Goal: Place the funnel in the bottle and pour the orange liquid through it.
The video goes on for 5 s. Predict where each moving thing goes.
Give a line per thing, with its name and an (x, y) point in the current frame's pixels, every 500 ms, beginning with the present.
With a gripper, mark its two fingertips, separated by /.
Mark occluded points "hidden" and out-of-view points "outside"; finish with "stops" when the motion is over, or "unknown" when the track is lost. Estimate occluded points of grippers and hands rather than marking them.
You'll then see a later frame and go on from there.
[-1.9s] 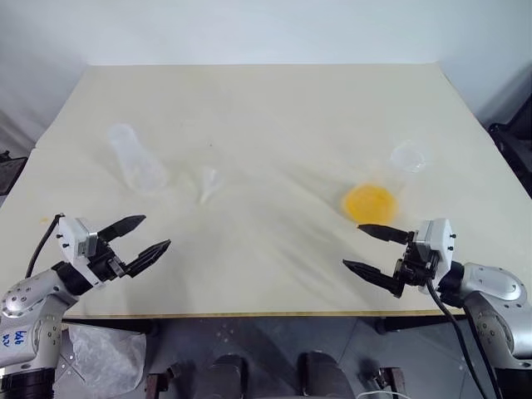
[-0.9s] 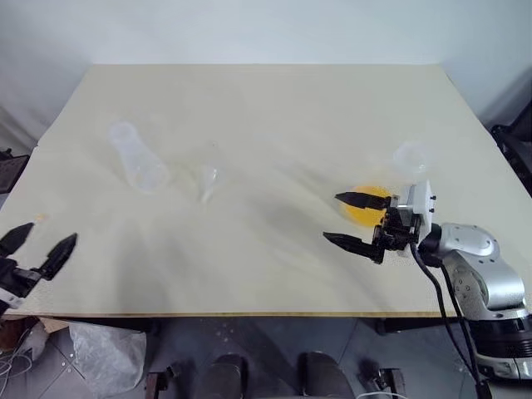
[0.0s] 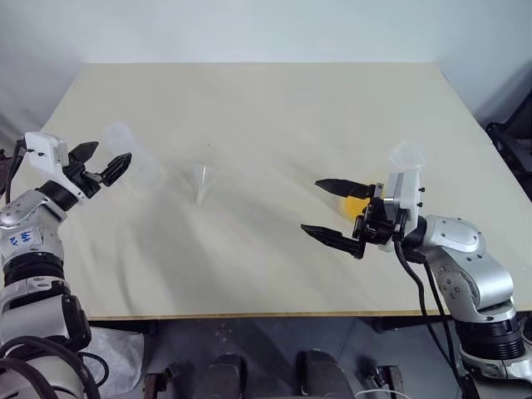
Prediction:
translucent plastic conical flask: (137, 160) (137, 160) (134, 160) (136, 141) (205, 152) (273, 184) (290, 199) (307, 214) (310, 217) stops
left gripper: (99, 142)/(131, 154) (108, 134)/(141, 145) (112, 132)/(137, 140) (119, 103)/(143, 119) (199, 111)/(216, 134) (280, 145)/(290, 172) (303, 162)/(311, 193) (325, 178)/(333, 214) (289, 169)/(300, 206) (224, 148)/(239, 182) (172, 163)/(196, 189)
right gripper: (314, 183)/(301, 225) (315, 179)/(298, 221) (317, 179)/(300, 220) (327, 182)/(313, 224) (340, 188)/(328, 230) (352, 198)/(338, 240) (358, 206)/(342, 247) (364, 214)/(347, 254) (368, 213)/(350, 252) (373, 209)/(356, 246) (368, 205)/(353, 243)

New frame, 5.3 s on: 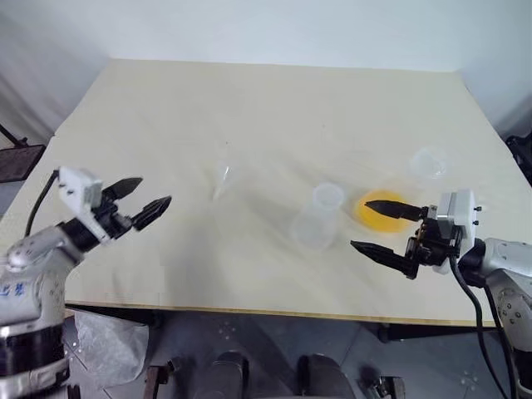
small clear funnel: (221, 180) (221, 180) (221, 180) (221, 180) (220, 179) (211, 172) (210, 140) (246, 103) (300, 122) (332, 153) (336, 161)
left gripper: (143, 178)/(172, 197) (170, 175)/(199, 195) (188, 178)/(217, 198) (198, 180)/(228, 194) (205, 186)/(225, 195) (210, 189)/(216, 192) (216, 159)/(222, 163) (254, 123)/(262, 129) (307, 142)/(314, 151) (334, 170)/(339, 180) (335, 177)/(340, 187)
right gripper: (364, 204)/(350, 242) (364, 210)/(347, 247) (364, 214)/(344, 250) (359, 212)/(340, 248) (359, 212)/(340, 247) (360, 209)/(341, 246) (368, 207)/(348, 244) (377, 207)/(357, 244) (375, 203)/(354, 239) (371, 200)/(349, 235) (371, 205)/(348, 239)

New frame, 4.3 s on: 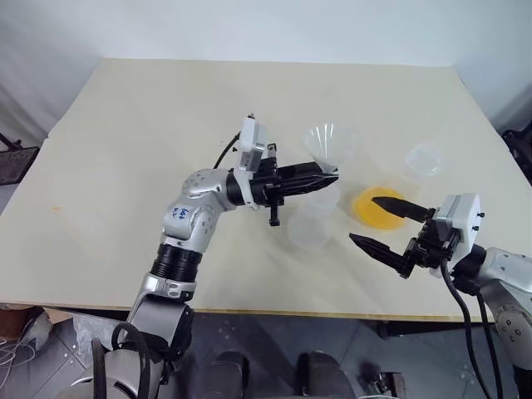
small clear funnel: (330, 150) (335, 158) (339, 166) (329, 181) (324, 187) stops
left gripper: (334, 167)/(339, 177) (335, 174)/(340, 184) (336, 181)/(340, 191) (335, 173)/(338, 204) (310, 171)/(311, 213) (274, 173)/(275, 214) (260, 172)/(266, 213) (263, 175)/(268, 217) stops
right gripper: (372, 199)/(349, 234) (371, 203)/(348, 238) (371, 208)/(348, 242) (375, 206)/(350, 241) (385, 206)/(360, 239) (425, 210)/(391, 237) (456, 204)/(412, 222) (434, 172)/(395, 185) (428, 150)/(389, 162) (424, 147)/(386, 159) (414, 151)/(388, 158)

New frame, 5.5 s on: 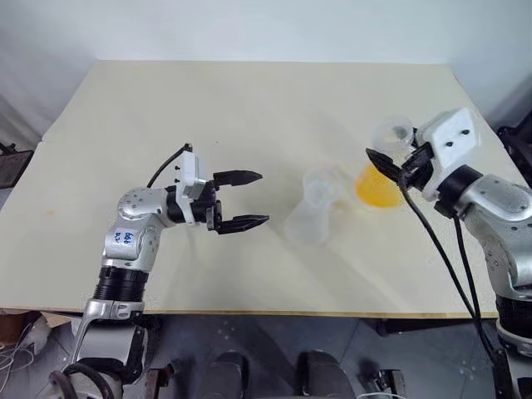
tall clear plastic bottle: (383, 164) (372, 150) (376, 138) (382, 129) (385, 130) (388, 131) (397, 130) (396, 126) (392, 125) (393, 122) (394, 121)
left gripper: (263, 176)/(269, 217) (274, 174)/(278, 215) (279, 173)/(282, 214) (284, 175)/(287, 216) (289, 173)/(291, 214) (289, 173)/(291, 214) (293, 171)/(295, 213) stops
right gripper: (395, 129)/(366, 149) (367, 119)/(343, 152) (357, 104)/(340, 146) (349, 110)/(339, 155) (347, 121)/(343, 166) (346, 125)/(344, 166) (355, 125)/(352, 166) (349, 125)/(347, 169) (343, 127)/(344, 172) (340, 131)/(345, 175) (340, 131)/(346, 175)

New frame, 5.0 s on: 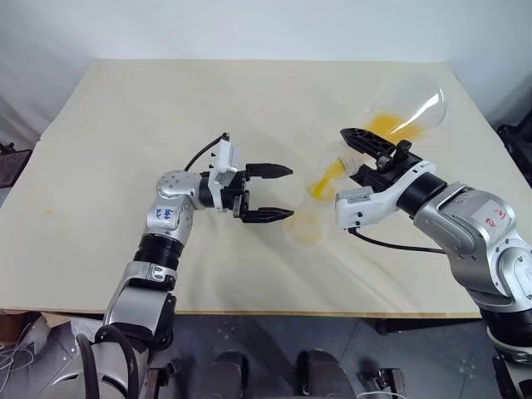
tall clear plastic bottle: (394, 121) (399, 112) (397, 112) (398, 106) (397, 104) (397, 103) (397, 101) (397, 101) (397, 101) (409, 104) (401, 124)
left gripper: (293, 172)/(294, 213) (293, 171)/(294, 212) (291, 171)/(292, 211) (289, 171)/(291, 211) (287, 170)/(288, 210) (287, 170)/(288, 210) (287, 170)/(288, 210) (287, 170)/(288, 210) (287, 170)/(288, 210) (286, 170)/(288, 209) (283, 167)/(285, 206)
right gripper: (340, 131)/(346, 175) (344, 126)/(351, 170) (343, 128)/(351, 171) (341, 125)/(351, 169) (341, 125)/(352, 168) (340, 124)/(351, 168) (341, 122)/(352, 166) (341, 122)/(352, 166) (340, 123)/(352, 166) (359, 106)/(357, 153) (363, 115)/(355, 160)

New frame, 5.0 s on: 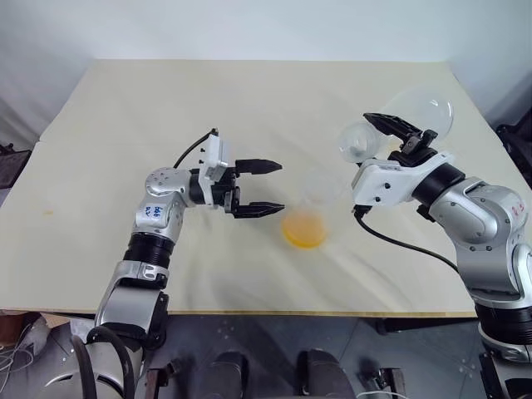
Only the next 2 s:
tall clear plastic bottle: (401, 124) (411, 142) (427, 164) (420, 182) (422, 185)
left gripper: (283, 167)/(285, 206) (279, 166)/(282, 205) (274, 165)/(276, 205) (266, 165)/(270, 203) (258, 159)/(265, 196)
right gripper: (363, 115)/(355, 160) (409, 111)/(382, 137) (451, 130)/(421, 135) (452, 153)/(419, 160) (465, 169)/(422, 180)

